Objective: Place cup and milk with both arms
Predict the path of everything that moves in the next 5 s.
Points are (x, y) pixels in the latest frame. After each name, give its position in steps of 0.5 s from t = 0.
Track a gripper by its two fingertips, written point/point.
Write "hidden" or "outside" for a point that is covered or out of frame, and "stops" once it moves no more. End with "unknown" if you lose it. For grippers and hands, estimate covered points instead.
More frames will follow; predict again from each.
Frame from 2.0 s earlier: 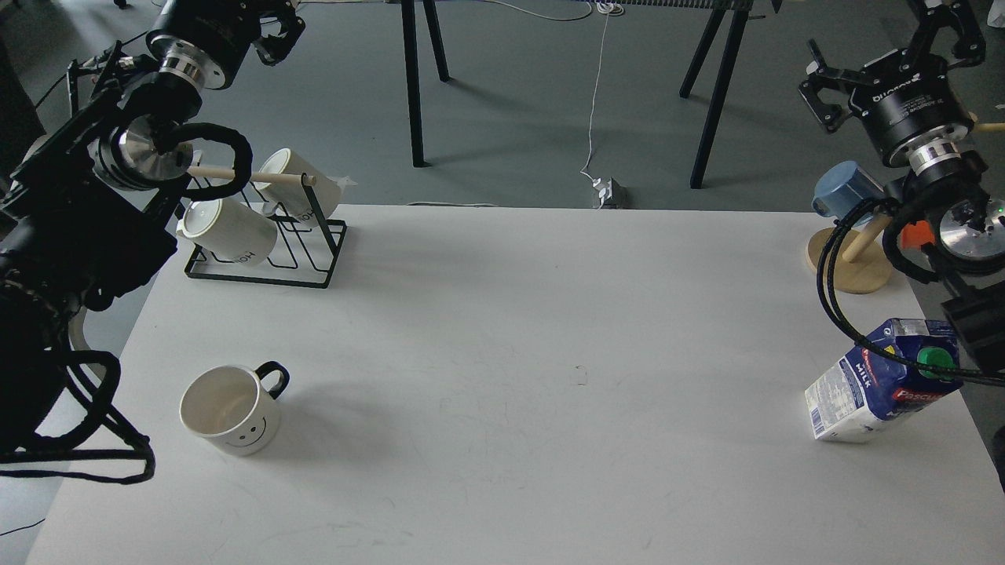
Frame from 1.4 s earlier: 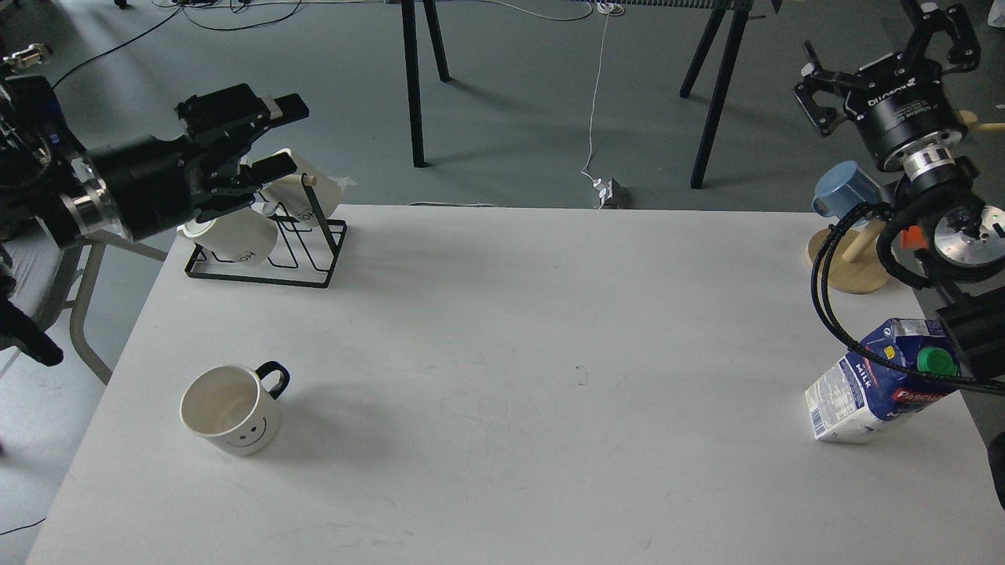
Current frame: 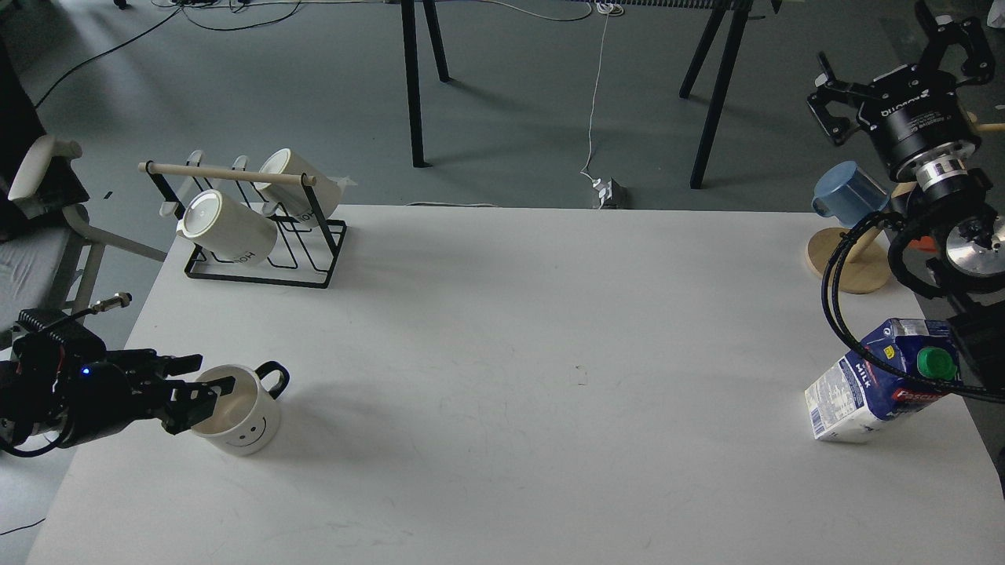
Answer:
white smiley mug with black handle: (234, 408) (238, 407) (288, 392) (488, 343) (588, 367) (598, 391) (595, 407) stops
robot's left gripper: (225, 385)/(194, 367) (220, 395)/(217, 393) (245, 358)/(245, 358) (470, 294)/(469, 293) (574, 337)/(573, 336) (592, 374)/(587, 367) (590, 387)/(566, 353) (650, 267)/(598, 243) outside outside outside
robot's right gripper: (903, 24)/(816, 66) (904, 23)/(816, 66) (930, 15)/(838, 58) (998, 1)/(896, 46) outside/(922, 43) outside/(926, 50) outside/(931, 50) outside/(980, 46) outside outside outside/(928, 461)

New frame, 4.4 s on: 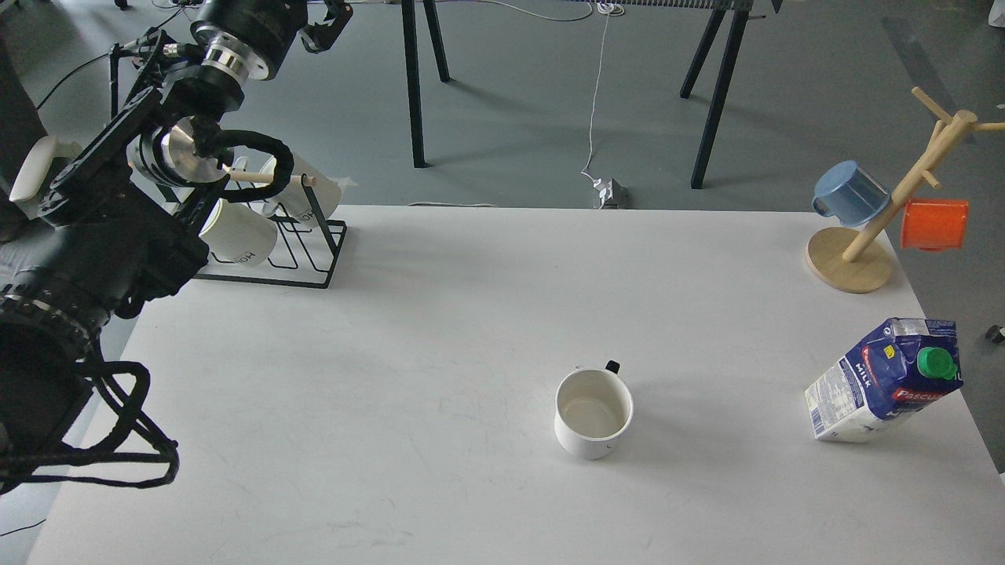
blue milk carton with green cap: (881, 380) (881, 380) (881, 377) (879, 380) (892, 377) (789, 377) (685, 377) (673, 383) (675, 391) stops
robot's right gripper: outside outside/(945, 469) (922, 414)/(843, 428) (946, 404)/(864, 416) (924, 373)/(871, 383) (867, 360)/(815, 371) (687, 377)/(643, 395) (698, 368)/(634, 395) (702, 377)/(637, 405) (723, 428)/(658, 457) (844, 409)/(770, 437)

